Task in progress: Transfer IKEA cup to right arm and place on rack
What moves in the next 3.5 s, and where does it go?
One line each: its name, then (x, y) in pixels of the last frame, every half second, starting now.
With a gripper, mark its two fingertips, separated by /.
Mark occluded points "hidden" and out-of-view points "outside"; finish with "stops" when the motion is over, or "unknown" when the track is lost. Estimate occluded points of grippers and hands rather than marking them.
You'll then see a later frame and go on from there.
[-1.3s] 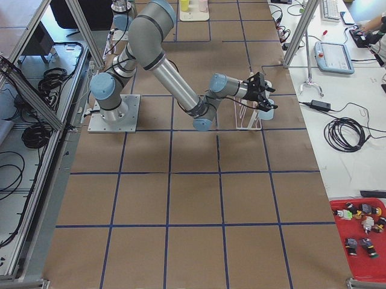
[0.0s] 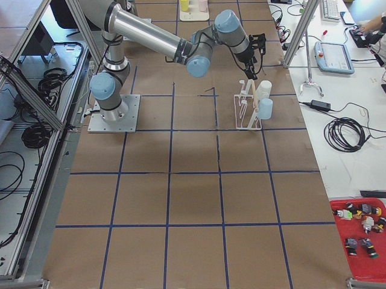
robot's right gripper: (256, 63)/(256, 78) (227, 50)/(226, 65) (212, 39)/(210, 53) (212, 39)/(211, 51) (210, 40)/(209, 52) stops

